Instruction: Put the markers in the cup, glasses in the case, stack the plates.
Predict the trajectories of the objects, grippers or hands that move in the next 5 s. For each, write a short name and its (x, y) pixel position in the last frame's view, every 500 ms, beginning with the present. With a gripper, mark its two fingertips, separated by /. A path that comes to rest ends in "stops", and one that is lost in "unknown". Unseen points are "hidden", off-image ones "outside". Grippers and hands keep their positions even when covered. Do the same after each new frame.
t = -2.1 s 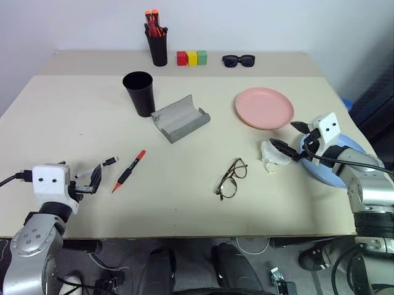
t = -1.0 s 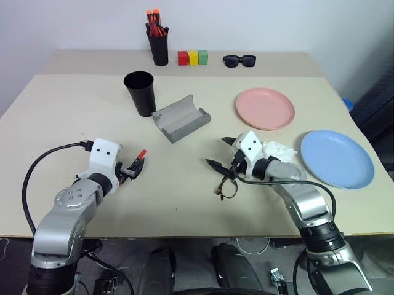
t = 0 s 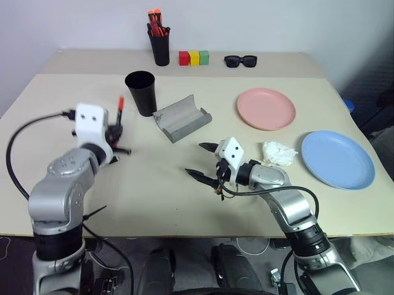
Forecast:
red and black marker: (118, 124) (120, 74) (131, 56) (134, 75) (137, 91) (140, 91) (142, 91) (145, 90) hidden hidden hidden
white marker with black cap: (96, 168) (96, 168) (96, 168) (96, 168) (96, 168) (96, 130) (96, 93) (103, 61) (131, 50) hidden hidden
left gripper: (116, 125)/(121, 125) (118, 77)/(124, 77) (123, 57)/(131, 58) (97, 65)/(119, 66) (81, 93)/(114, 96) (85, 79)/(109, 80) (89, 64)/(103, 65) (99, 51)/(106, 51) (130, 48)/(137, 48) (133, 60)/(144, 59) (130, 64)/(155, 64)
right gripper: (184, 169)/(198, 144) (181, 141)/(200, 121) (179, 120)/(202, 103) (179, 124)/(201, 104) (183, 133)/(202, 111) (184, 126)/(204, 105) (185, 120)/(207, 99) (183, 115)/(206, 95) (173, 117)/(198, 99) (173, 118)/(198, 100) (179, 123)/(202, 102)

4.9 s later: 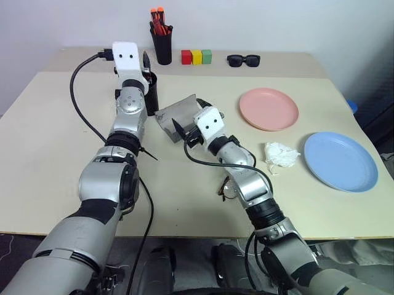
gray glasses case: (181, 119) (181, 119) (185, 120) (189, 131) (186, 142) (183, 148) (182, 151) stops
tortoiseshell eyeglasses: (232, 179) (232, 179) (232, 179) (232, 179) (232, 179) (232, 179) (232, 179) (231, 176) (209, 147) (178, 142) (183, 152)
left gripper: (118, 53)/(145, 50) (178, 105)/(195, 118) (186, 127)/(199, 140) (188, 142)/(191, 146) (177, 150)/(182, 158) (168, 148)/(174, 161) (157, 161)/(165, 174) (156, 168)/(165, 181) (151, 174)/(161, 186) (138, 177)/(149, 187) (136, 174)/(147, 184)
right gripper: (171, 118)/(196, 98) (210, 141)/(228, 116) (239, 163)/(258, 139) (241, 164)/(261, 141) (239, 170)/(252, 146) (236, 176)/(240, 151) (233, 180)/(230, 159) (230, 173)/(230, 170) (209, 143)/(210, 140) (180, 143)/(181, 139) (180, 153)/(184, 145)

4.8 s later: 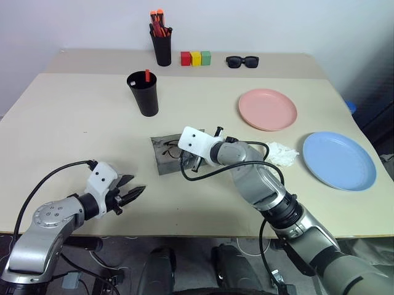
gray glasses case: (182, 151) (182, 151) (182, 151) (182, 151) (182, 162) (181, 168) stops
tortoiseshell eyeglasses: (183, 151) (182, 154) (182, 154) (182, 154) (181, 161) hidden hidden hidden hidden hidden hidden
pink plate: (267, 109) (267, 109) (267, 109) (267, 109) (267, 109) (267, 109) (267, 107) (273, 108) (300, 128) (327, 149) (341, 158)
crumpled white tissue: (278, 154) (278, 154) (278, 154) (278, 154) (278, 154) (278, 154) (272, 153) (268, 151) (268, 151) (268, 151) (271, 151)
left gripper: (135, 176)/(146, 186) (137, 170)/(148, 180) (152, 121)/(157, 124) (172, 121)/(175, 123) (179, 140)/(181, 143) (175, 152)/(178, 154) (177, 153)/(179, 155) (180, 152)/(182, 154) (184, 153)/(186, 155) (188, 153)/(189, 155) (188, 153)/(190, 155)
right gripper: (181, 151)/(183, 147) (177, 157)/(185, 142) (201, 159)/(211, 139) (224, 168)/(236, 148) (230, 163)/(243, 144) (238, 143)/(252, 126) (248, 130)/(255, 121) (255, 127)/(258, 121) (265, 142)/(272, 131) (275, 157)/(286, 141) (275, 160)/(283, 149)

